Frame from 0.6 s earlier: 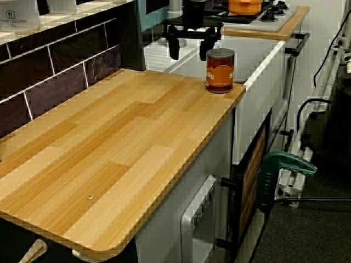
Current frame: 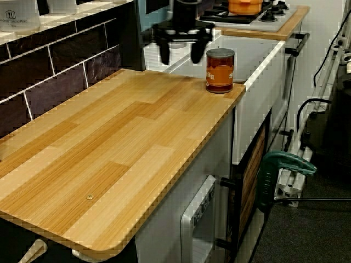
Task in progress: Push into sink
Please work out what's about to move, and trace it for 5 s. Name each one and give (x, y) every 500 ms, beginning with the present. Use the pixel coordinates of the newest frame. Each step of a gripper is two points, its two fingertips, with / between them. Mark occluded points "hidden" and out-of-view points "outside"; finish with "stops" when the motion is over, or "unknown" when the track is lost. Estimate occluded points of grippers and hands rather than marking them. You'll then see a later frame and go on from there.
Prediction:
black robot gripper: (166, 64)/(195, 63) (173, 64)/(202, 62) (180, 64)/(210, 62) (200, 70)/(230, 69) (221, 76)/(250, 76) (225, 81)/(253, 81) (214, 79)/(241, 78) (203, 76)/(229, 74) (197, 73)/(223, 71) stops

